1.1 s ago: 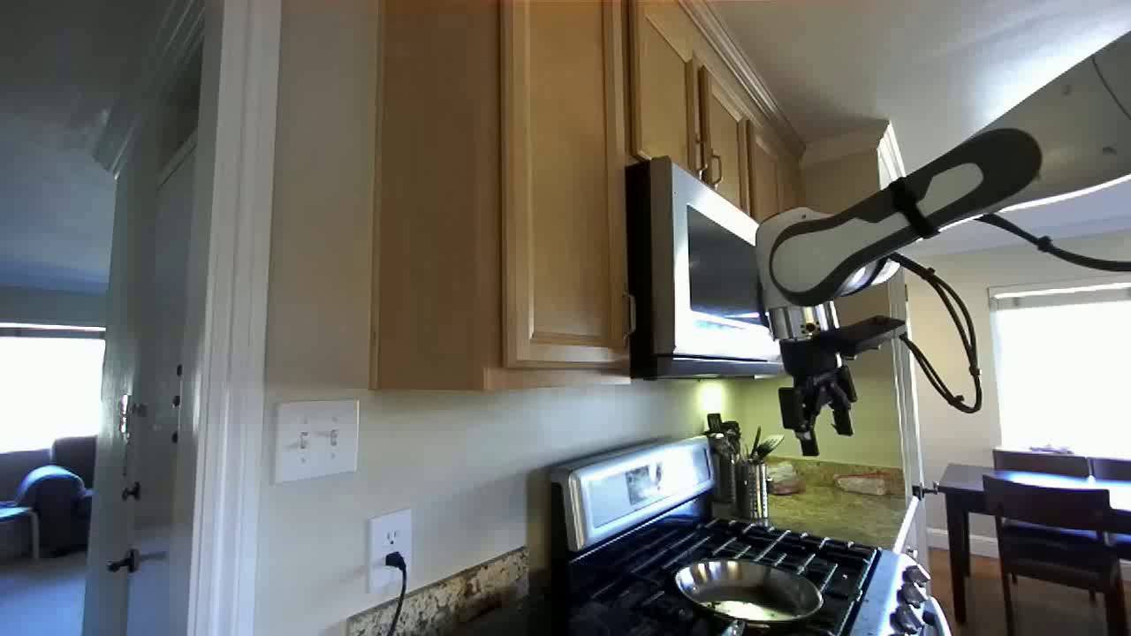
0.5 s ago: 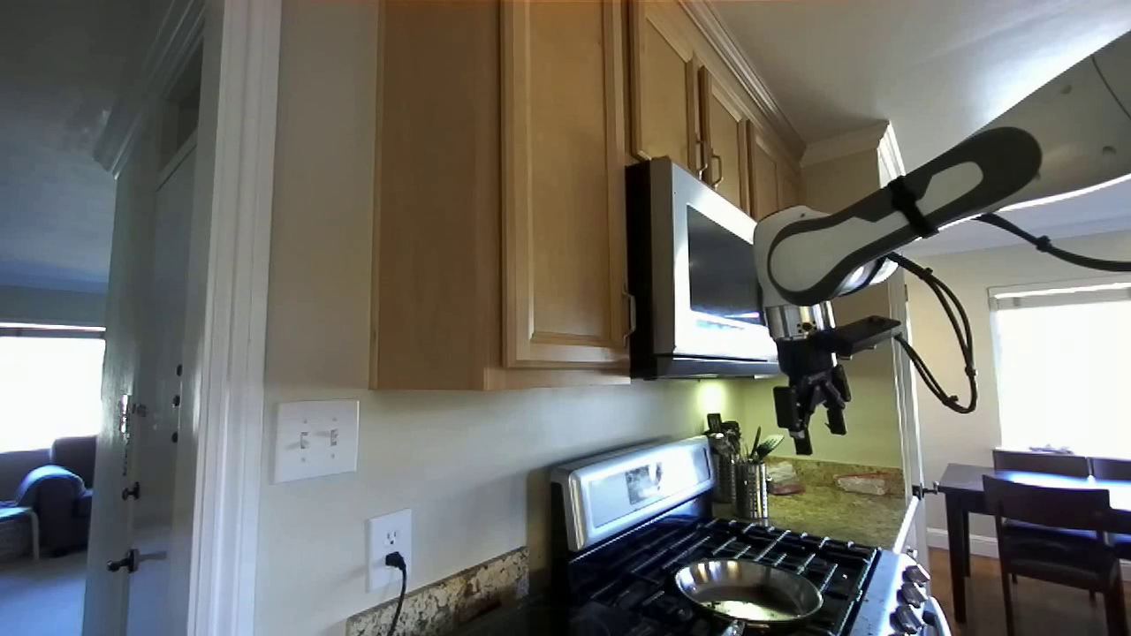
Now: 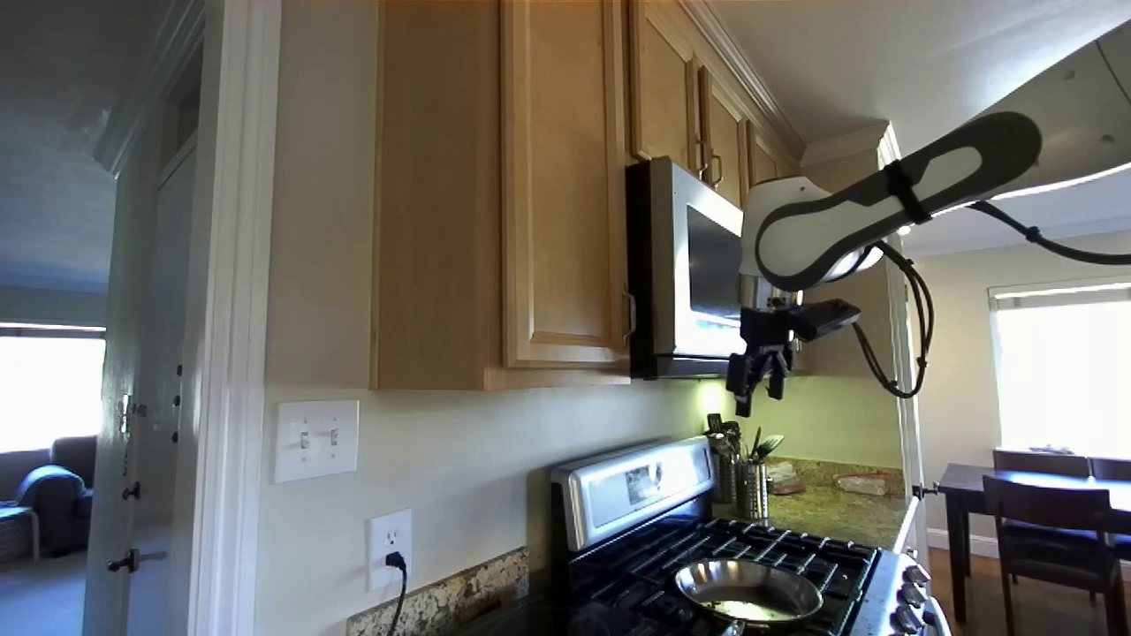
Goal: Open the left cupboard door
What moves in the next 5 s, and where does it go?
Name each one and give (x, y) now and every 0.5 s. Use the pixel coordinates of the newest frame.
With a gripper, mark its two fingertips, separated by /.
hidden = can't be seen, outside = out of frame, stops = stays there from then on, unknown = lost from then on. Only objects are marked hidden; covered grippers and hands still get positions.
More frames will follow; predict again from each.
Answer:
wooden cupboard door: (567, 180) (567, 180) (567, 180) (567, 180) (567, 180) (567, 180) (567, 180) (567, 180) (572, 180) (581, 180) (590, 180)
gripper: (773, 395)/(744, 412) (724, 348)/(697, 363) (722, 347)/(695, 362) (699, 323)/(670, 335) (671, 310)/(640, 317) (653, 316)/(624, 321) (639, 321)/(624, 324) (634, 324)/(627, 325) (636, 324)/(630, 325) (655, 321)/(649, 322) (681, 316)/(675, 317)

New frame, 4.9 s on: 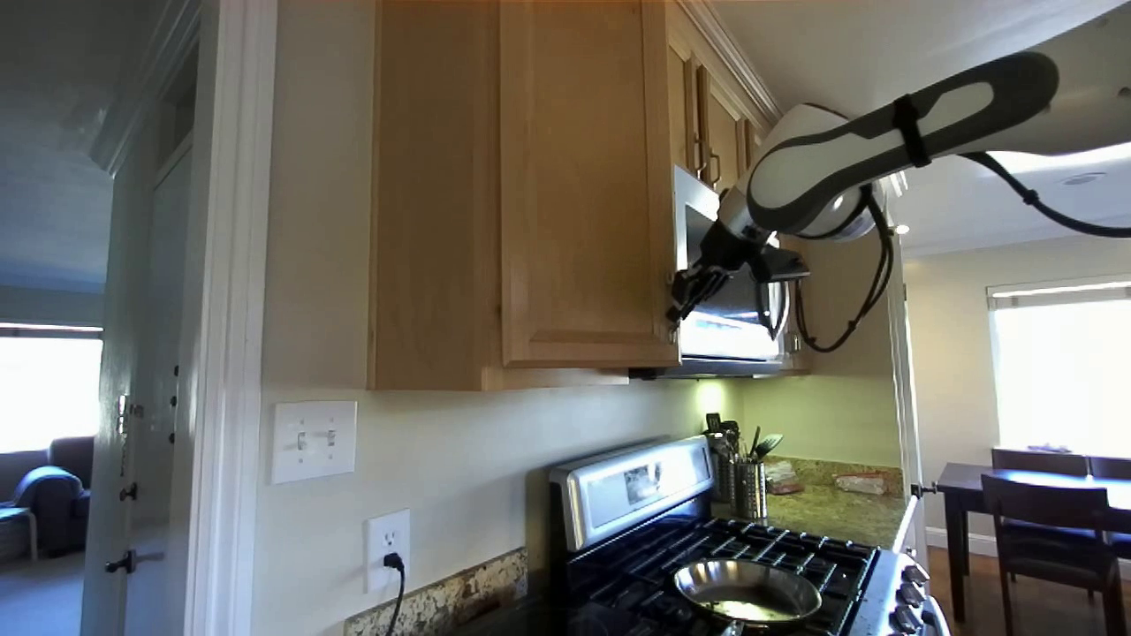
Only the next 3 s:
wooden cupboard door: (588, 180) (602, 180) (612, 180) (619, 180) (617, 180) (606, 180) (595, 180)
gripper: (678, 317)/(672, 318) (703, 310)/(698, 312) (720, 296)/(712, 300) (724, 295)/(726, 309) (728, 289)/(747, 306) (721, 228)/(761, 238) (747, 243)/(802, 245)

